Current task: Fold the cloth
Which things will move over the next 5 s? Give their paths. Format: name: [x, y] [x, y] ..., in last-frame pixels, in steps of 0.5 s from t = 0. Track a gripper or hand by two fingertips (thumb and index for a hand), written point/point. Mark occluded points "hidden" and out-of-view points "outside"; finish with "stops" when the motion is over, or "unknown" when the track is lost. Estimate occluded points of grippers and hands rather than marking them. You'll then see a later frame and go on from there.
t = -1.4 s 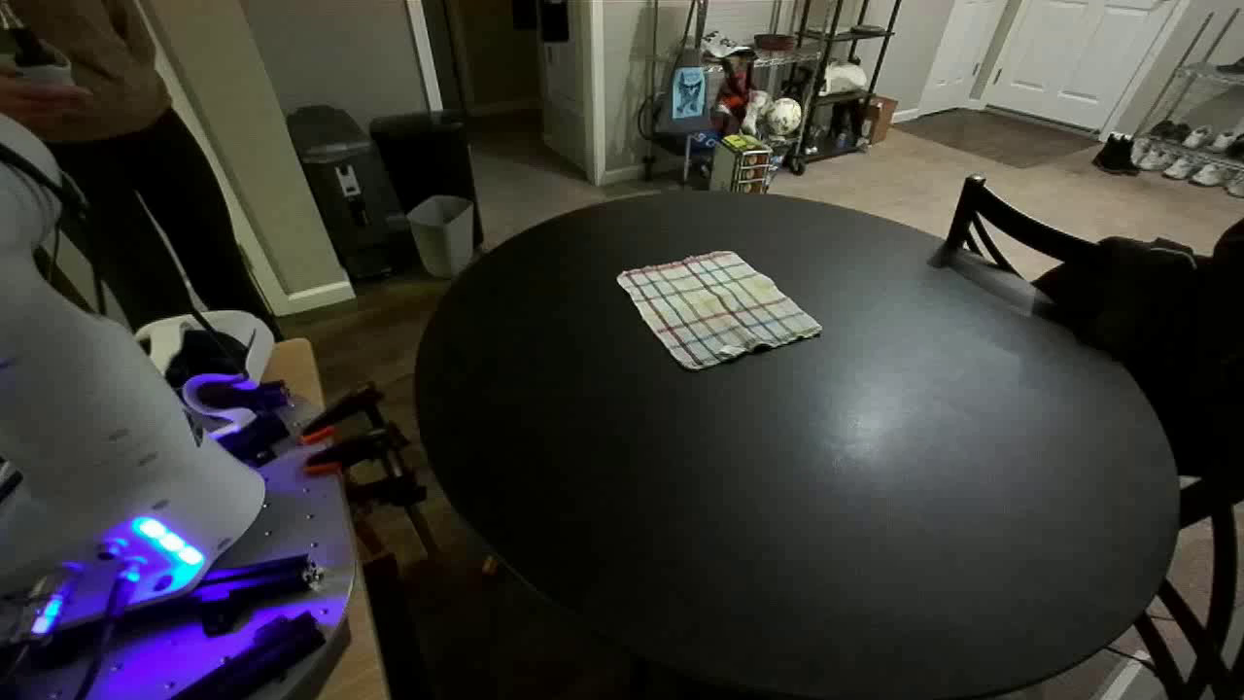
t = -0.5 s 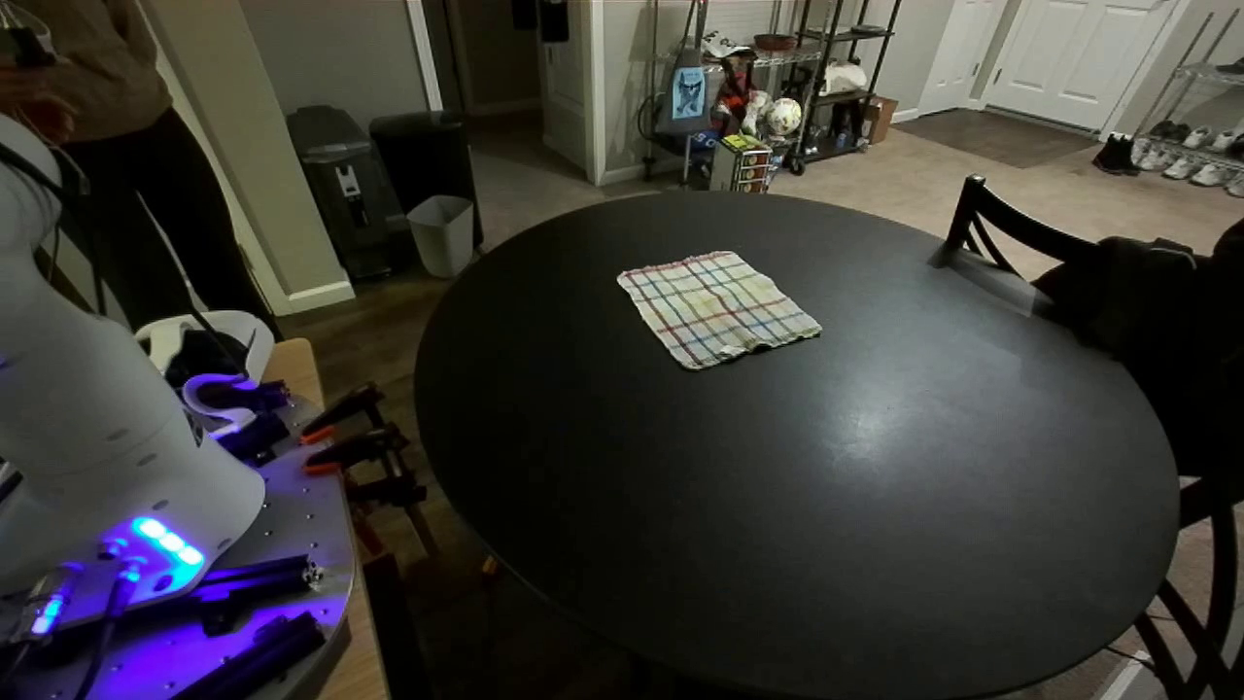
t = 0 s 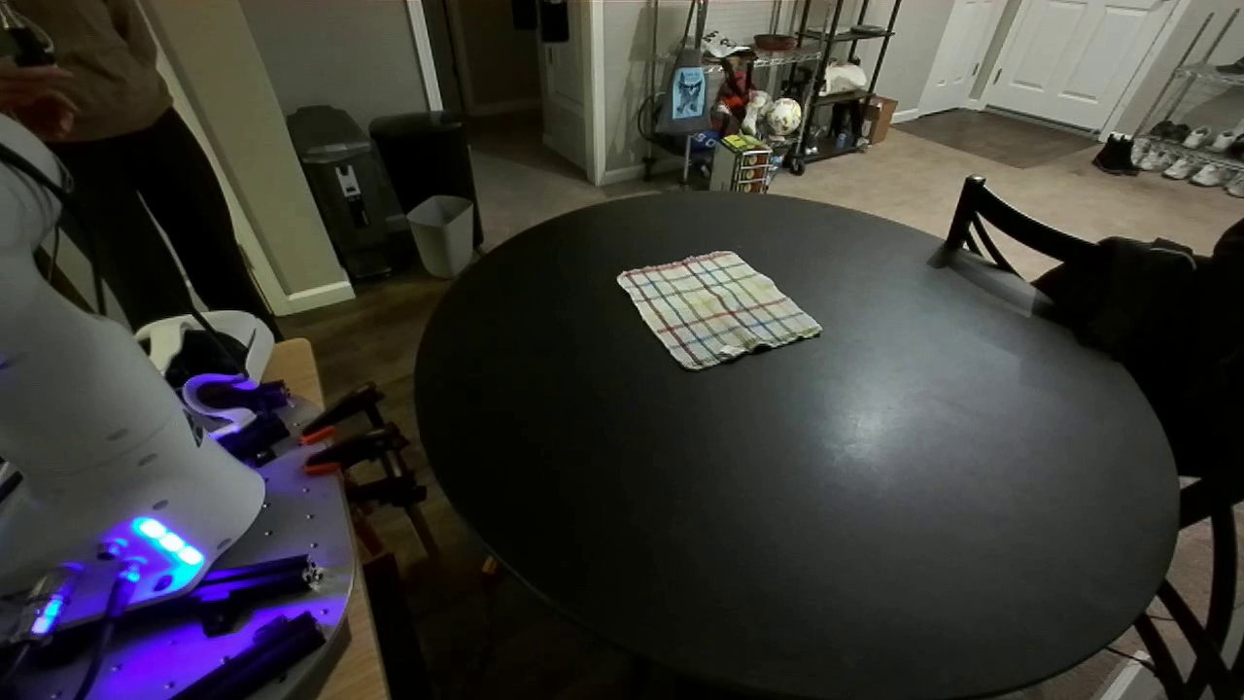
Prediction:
human hand: [39, 54]/[72, 74] outside outside outside outside [6, 62]/[19, 72] outside [27, 2]/[54, 12] [25, 3]/[52, 13] [26, 9]/[54, 20] [27, 14]/[56, 26]
gripper: [555, 41]/[529, 31] [555, 41]/[529, 31] [555, 41]/[529, 31] [555, 41]/[529, 31] [555, 41]/[529, 31] [555, 41]/[529, 31] [555, 41]/[529, 31] [555, 41]/[529, 31] [574, 34]/[546, 28] [664, 34]/[625, 40] [678, 62]/[639, 61]

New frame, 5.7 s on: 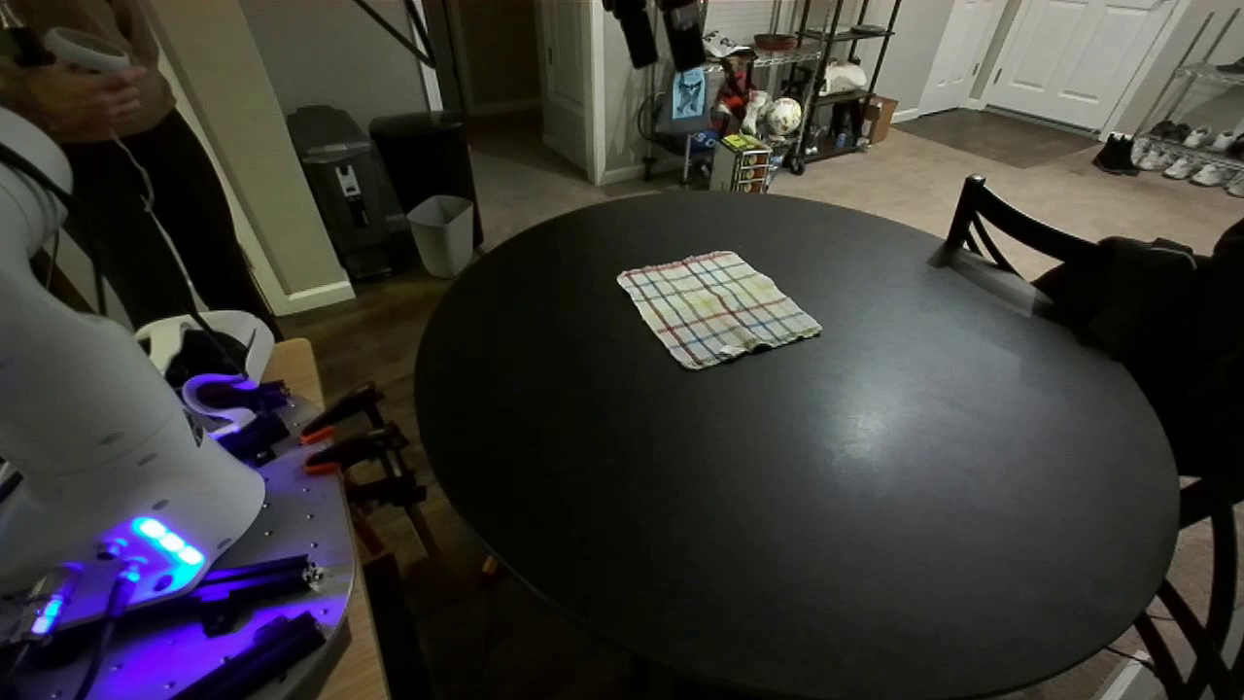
human hand: [97, 52]/[142, 74] [126, 60]/[167, 83] [181, 91]/[218, 111] [197, 126]/[232, 145] [174, 116]/[209, 137] [112, 65]/[146, 85] [35, 6]/[66, 21] outside outside outside [65, 111]/[95, 126]
gripper: [691, 69]/[650, 67] [714, 137]/[672, 127] [761, 130]/[712, 124] [802, 168]/[750, 159] [793, 232]/[744, 217] [788, 233]/[740, 218] [788, 233]/[740, 218] [788, 233]/[740, 218] [781, 237]/[735, 222] [755, 245]/[716, 228] [771, 257]/[735, 232]

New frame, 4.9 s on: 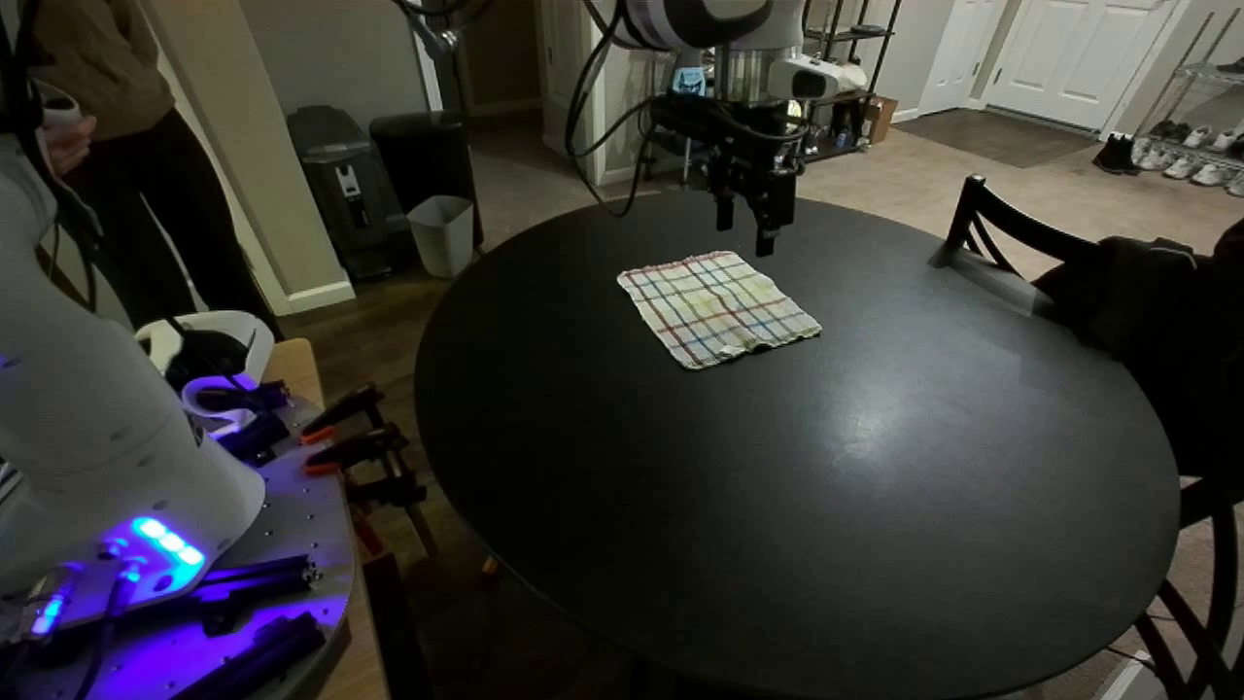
gripper: [763, 255]/[727, 232] [833, 288]/[793, 254] [818, 298]/[781, 259] [802, 304]/[769, 260] [786, 314]/[757, 267] [787, 311]/[759, 261] [788, 311]/[761, 260] [781, 312]/[754, 262] [758, 321]/[736, 269] [756, 317]/[736, 264] [765, 328]/[747, 274]

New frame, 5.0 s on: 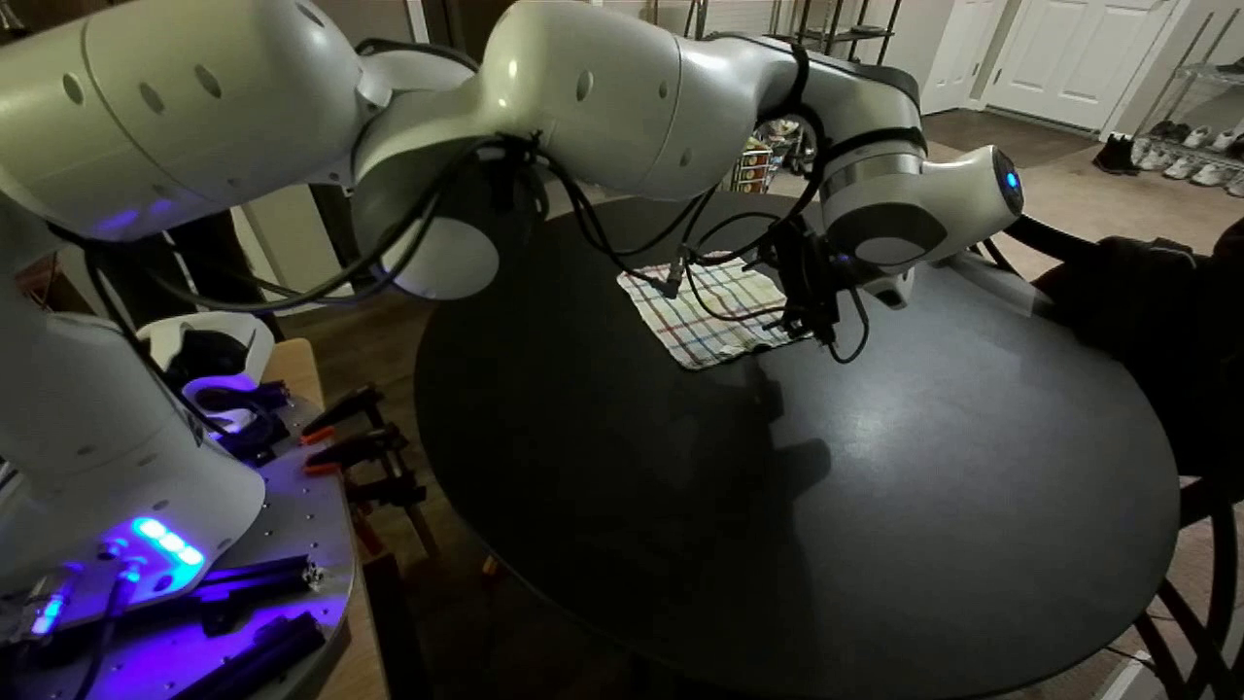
plaid cloth: [717, 307] [717, 307] [717, 307] [717, 307] [717, 307] [717, 307] [718, 304] [720, 301] [728, 302] [736, 306] [743, 307]
gripper: [765, 328]/[747, 274] [777, 340]/[760, 285] [771, 351]/[756, 296] [766, 353]/[752, 298] [749, 344]/[735, 290] [749, 339]/[734, 286] [753, 327]/[742, 291] [753, 316]/[750, 306] [775, 314]/[774, 313] [796, 312]/[796, 311] [808, 318]/[807, 317]

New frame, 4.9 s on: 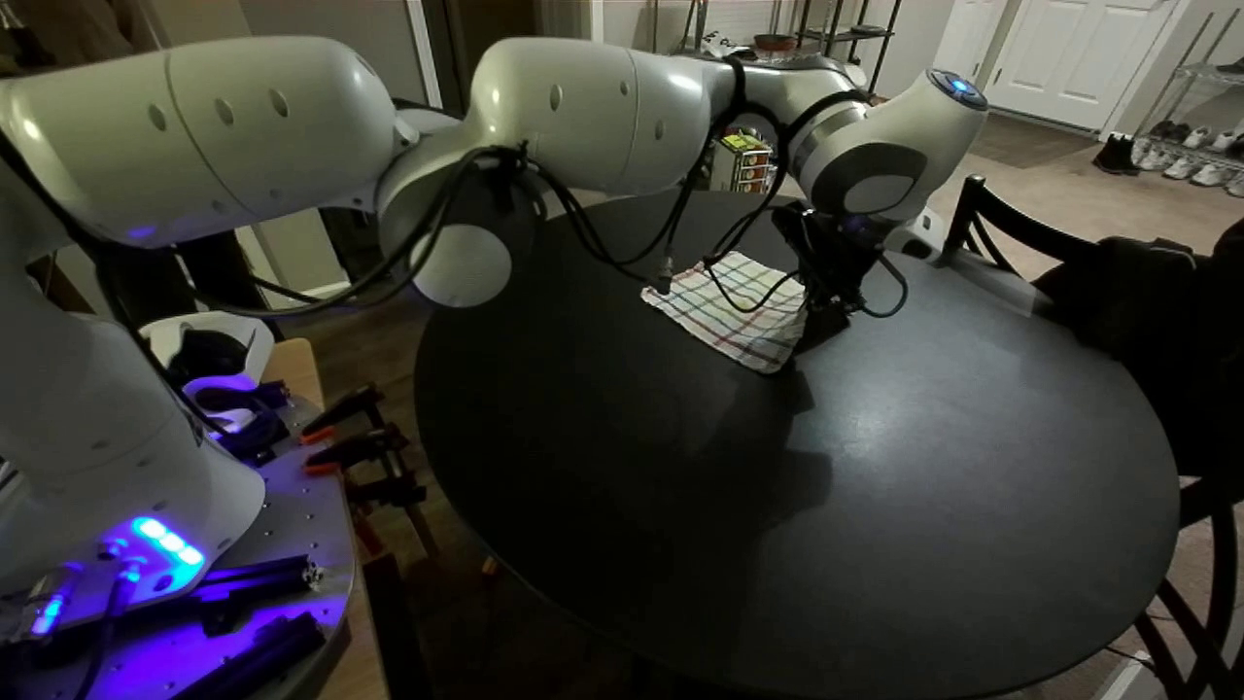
gripper: [806, 317]/[805, 316] [808, 307]/[807, 306] [812, 303]/[811, 302] [802, 301]/[801, 300] [786, 297]/[785, 296] [790, 300]/[789, 299] [784, 298]/[783, 298] [776, 307]/[775, 307] stops

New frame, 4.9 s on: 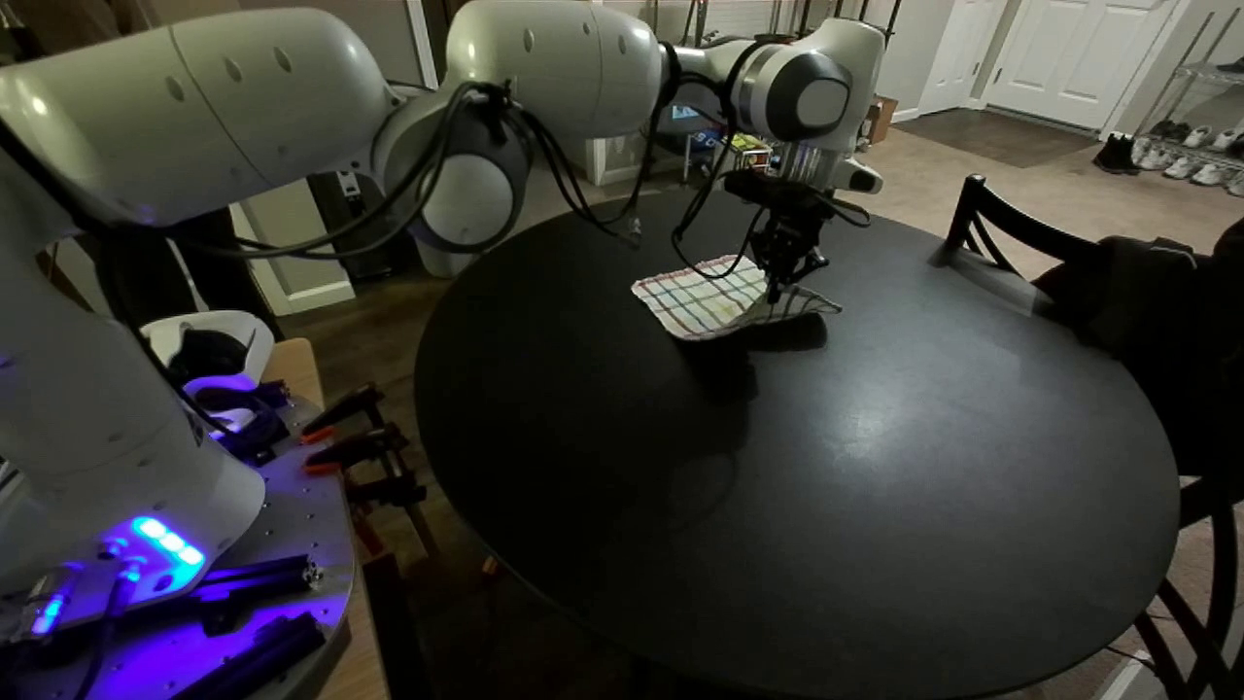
gripper: [773, 303]/[772, 303] [755, 283]/[754, 282] [728, 272]/[727, 271] [712, 275]/[711, 275] [705, 270]/[704, 270] [707, 268]/[706, 268] [707, 268]/[706, 268] [711, 270]/[710, 270] [709, 270]/[708, 269] [716, 271]/[697, 264] [721, 266]/[683, 254]

